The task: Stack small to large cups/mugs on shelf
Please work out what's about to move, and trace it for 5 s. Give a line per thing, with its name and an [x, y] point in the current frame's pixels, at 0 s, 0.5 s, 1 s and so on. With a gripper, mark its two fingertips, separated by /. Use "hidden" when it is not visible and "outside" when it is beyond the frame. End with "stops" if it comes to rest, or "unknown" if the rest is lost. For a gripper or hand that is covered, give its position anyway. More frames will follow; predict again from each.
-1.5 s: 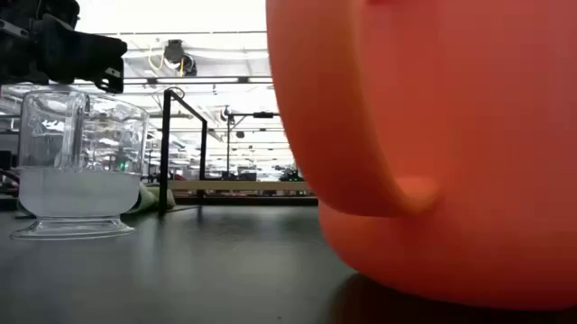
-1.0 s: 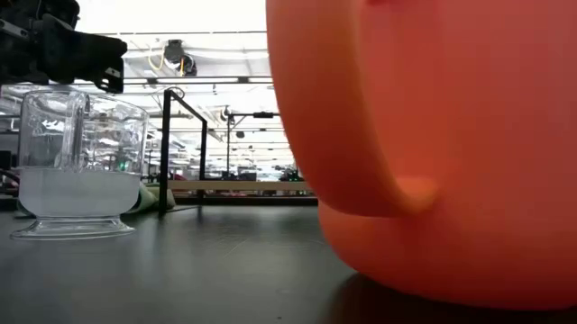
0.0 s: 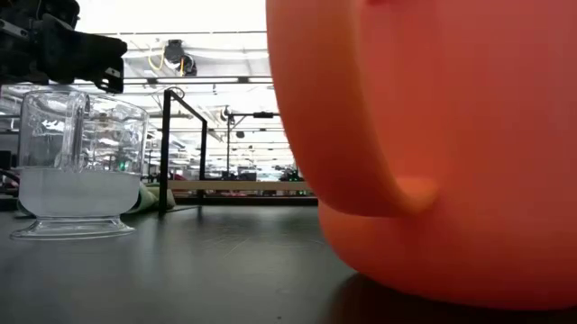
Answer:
left gripper: [121, 41]/[126, 48] [121, 41]/[126, 48] [121, 41]/[126, 48] [121, 41]/[126, 48] [121, 41]/[126, 48] [122, 37]/[127, 43] [122, 35]/[128, 41] [122, 32]/[129, 39] [123, 30]/[129, 36] [123, 26]/[129, 33] [123, 23]/[129, 30]

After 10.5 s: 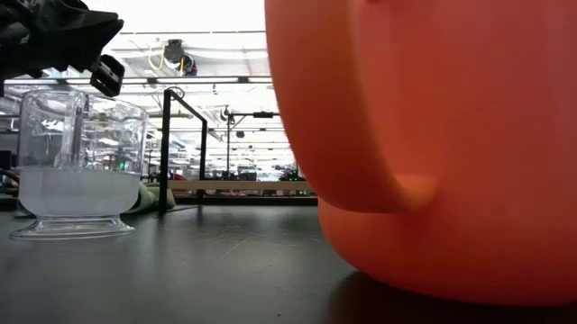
blue-green ceramic mug: hidden hidden hidden hidden hidden [255, 106] [261, 119] [265, 135] [266, 141] stops
left gripper: [117, 14]/[124, 22] [117, 14]/[124, 22] [117, 21]/[124, 29] [116, 25]/[122, 33] [115, 30]/[121, 37] [114, 32]/[120, 39] [114, 33]/[120, 40] [113, 35]/[120, 42] [113, 39]/[120, 45] [112, 42]/[120, 50] [112, 44]/[119, 51]
right gripper: outside outside outside outside outside [276, 86]/[288, 90] [279, 101]/[291, 104] [281, 115]/[293, 118] [281, 121]/[293, 123] [275, 110]/[295, 112] [265, 90]/[299, 94]

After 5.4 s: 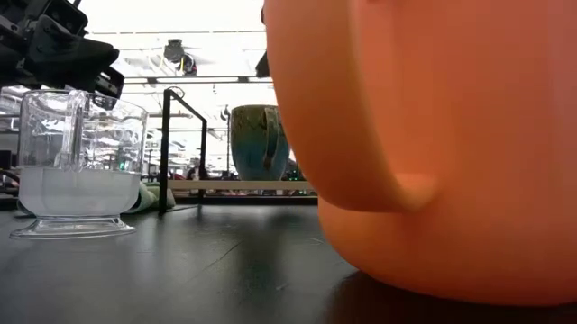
left gripper: [112, 45]/[119, 52] [112, 45]/[119, 52] [112, 42]/[120, 50] [113, 41]/[120, 49] [113, 41]/[120, 49] [108, 30]/[116, 37] [106, 13]/[115, 20] [116, 9]/[124, 17] stops

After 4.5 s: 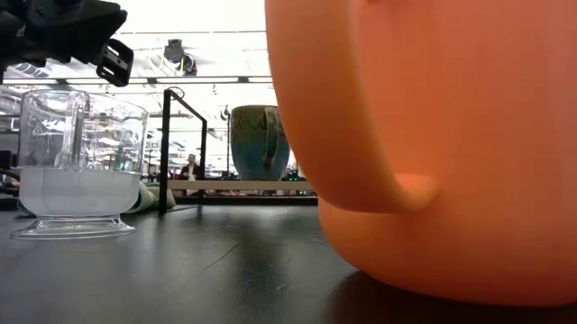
orange plastic mug: [449, 142] [449, 142] [449, 142] [449, 142] [449, 142] [463, 140] [480, 137] [494, 135] [428, 124] [353, 117] [332, 125]
left gripper: [120, 5]/[127, 14] [119, 7]/[127, 15] [119, 7]/[126, 15] [119, 8]/[126, 16] [119, 10]/[126, 18] [119, 13]/[126, 21] [119, 15]/[126, 22] [118, 18]/[126, 25] [118, 23]/[126, 30] stops
right gripper: outside outside outside outside outside [401, 63]/[410, 76] [410, 59]/[419, 72] [419, 54]/[428, 67] [384, 65]/[393, 74] [341, 77]/[349, 82] [327, 86]/[335, 90]

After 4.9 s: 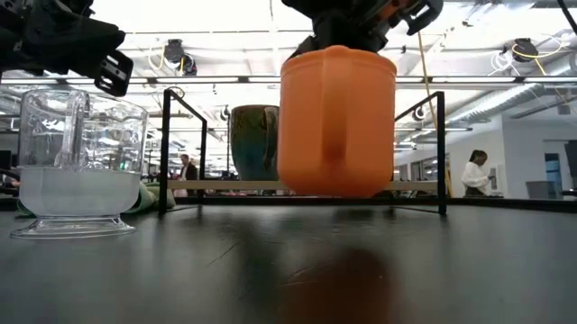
orange plastic mug: [336, 123] [316, 132] [316, 142] [316, 153] [316, 163] stops
left gripper: [117, 26]/[125, 34] [117, 25]/[125, 32] [117, 26]/[125, 33] [116, 27]/[124, 34] [115, 28]/[124, 35] [119, 15]/[127, 19] [122, 3]/[131, 3] [139, 13]/[157, 2] [159, 29]/[188, 4] [179, 45]/[219, 6] [231, 60]/[275, 47]
right gripper: [330, 85]/[338, 88] [315, 94]/[323, 97] [300, 87]/[316, 90] [285, 80]/[310, 83] [270, 73]/[304, 76] [368, 40]/[395, 42] [467, 7]/[487, 7] [507, 1]/[525, 4] [532, 3]/[551, 9] [557, 5]/[575, 14] [556, 8]/[575, 17]

